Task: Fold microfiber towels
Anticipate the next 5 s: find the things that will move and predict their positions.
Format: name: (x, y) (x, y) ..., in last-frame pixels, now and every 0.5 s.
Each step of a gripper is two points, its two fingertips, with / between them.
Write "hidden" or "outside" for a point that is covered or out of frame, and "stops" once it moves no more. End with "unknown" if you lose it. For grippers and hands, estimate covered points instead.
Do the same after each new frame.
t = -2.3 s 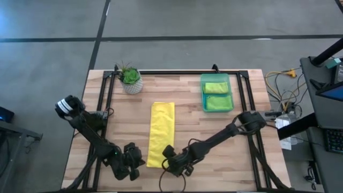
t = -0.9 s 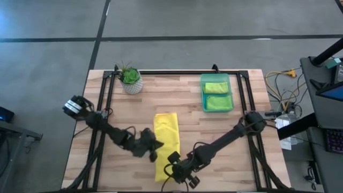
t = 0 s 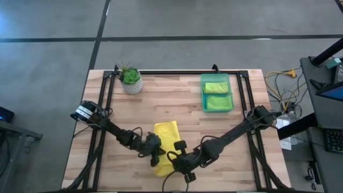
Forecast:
yellow microfiber towel: (167, 148) (167, 145) (167, 143) (167, 140) (166, 137) (166, 134) (166, 131) (166, 131) (165, 131) (164, 130) (168, 138)
robot's left gripper: (165, 153)/(165, 153) (164, 150)/(164, 150) (156, 144)/(156, 144) (148, 145)/(148, 145) (148, 144)/(148, 144) (149, 144)/(149, 144) (150, 144)/(150, 144) (160, 122)/(160, 122) (155, 123)/(155, 123) (152, 129)/(152, 129) (159, 133)/(159, 133)
robot's right gripper: (175, 164)/(175, 164) (176, 155)/(176, 155) (174, 142)/(174, 142) (170, 130)/(170, 130) (169, 123)/(169, 123) (168, 121)/(168, 121) (166, 112)/(167, 108) (173, 129)/(173, 126) (176, 124)/(176, 124) (179, 130)/(179, 130) (183, 150)/(183, 150)

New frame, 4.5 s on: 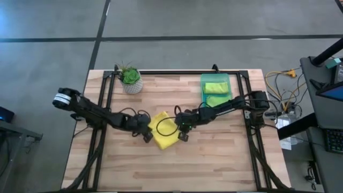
yellow microfiber towel: (164, 130) (168, 138) (167, 138) (167, 138) (167, 138) (166, 139) (166, 139) (164, 139) (165, 143) (166, 149) (167, 154)
robot's left gripper: (152, 129)/(152, 129) (159, 133)/(159, 133) (155, 151)/(155, 151) (160, 152)/(158, 159) (160, 152)/(160, 161) (159, 152)/(158, 161) (156, 150)/(156, 158) (153, 151)/(153, 160) (152, 154)/(152, 155) (153, 167)/(153, 167) (152, 167)/(151, 169)
robot's right gripper: (179, 130)/(179, 130) (183, 150)/(183, 150) (180, 158)/(180, 158) (182, 159)/(180, 153) (179, 157)/(177, 149) (179, 159)/(177, 152) (176, 160)/(174, 152) (177, 161)/(176, 153) (177, 156)/(177, 155) (181, 166)/(181, 166) (181, 166)/(181, 166)

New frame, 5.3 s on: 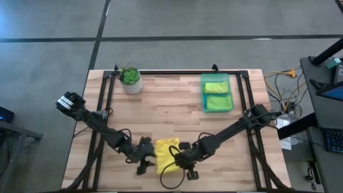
robot's left gripper: (157, 158)/(156, 165) (165, 145)/(165, 145) (164, 149)/(164, 149) (163, 152)/(163, 152) (164, 154)/(164, 154) (164, 154)/(164, 154) (164, 154)/(164, 154) (164, 155)/(164, 155) (166, 151)/(166, 151) (159, 145)/(159, 145) (158, 148)/(158, 148)
robot's right gripper: (182, 167)/(181, 167) (181, 168)/(181, 167) (180, 167)/(180, 167) (177, 157)/(177, 157) (179, 152)/(179, 152) (178, 146)/(178, 146) (178, 144)/(178, 143) (175, 140)/(176, 135) (182, 147)/(186, 144) (170, 151)/(172, 150) (157, 150)/(160, 149)

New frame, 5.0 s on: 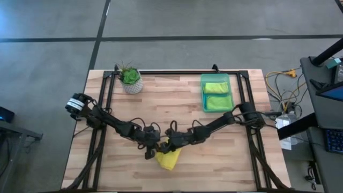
robot's left gripper: (158, 148)/(158, 148) (155, 154)/(155, 154) (157, 157)/(157, 157) (158, 157)/(158, 157) (158, 157)/(158, 157) (159, 159)/(159, 159) stops
robot's right gripper: (157, 150)/(160, 149) (158, 157)/(161, 156) (162, 163)/(165, 161) (168, 166)/(169, 160) (168, 164)/(168, 158) (164, 159)/(164, 153) (172, 157)/(175, 153) (182, 158)/(187, 156) (176, 158)/(180, 155) stops

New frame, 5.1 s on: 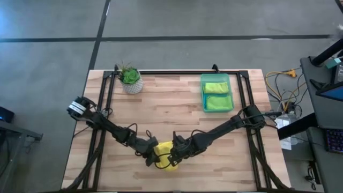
yellow microfiber towel: (166, 155) (167, 155) (166, 155) (166, 155) (165, 150) (181, 119) (195, 109) (209, 99) (218, 95) (218, 99) (218, 101)
robot's left gripper: (160, 160)/(160, 162) (159, 157)/(161, 160) (159, 156)/(161, 159) (160, 155)/(162, 158) (162, 149)/(162, 151) (154, 134)/(153, 136) (161, 134)/(161, 135) (171, 123)/(171, 125) (171, 118)/(172, 119) stops
robot's right gripper: (175, 157)/(179, 154) (171, 157)/(176, 155) (169, 154)/(173, 154) (169, 153)/(171, 152) (168, 149)/(168, 149) (186, 124)/(186, 124) (212, 96)/(212, 96) (219, 88)/(219, 88) (221, 101)/(221, 101) (219, 108)/(219, 105) (217, 103)/(219, 99)

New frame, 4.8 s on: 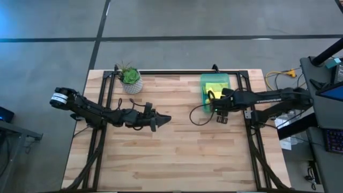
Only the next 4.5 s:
robot's left gripper: (171, 117)/(172, 118) (171, 117)/(172, 118) (171, 117)/(172, 118) (171, 117)/(171, 118) (192, 108)/(192, 110) (211, 108)/(211, 109) (209, 105)/(209, 105) (203, 100)/(203, 100) (191, 100)/(191, 100) (165, 85)/(165, 85)
robot's right gripper: (219, 109)/(220, 104) (217, 95)/(217, 95) (209, 102)/(209, 102) (206, 110)/(206, 110) (218, 103)/(218, 103) (223, 105)/(223, 105) (222, 103)/(222, 103) (219, 105)/(219, 105) (213, 96)/(213, 96) (223, 84)/(223, 84)

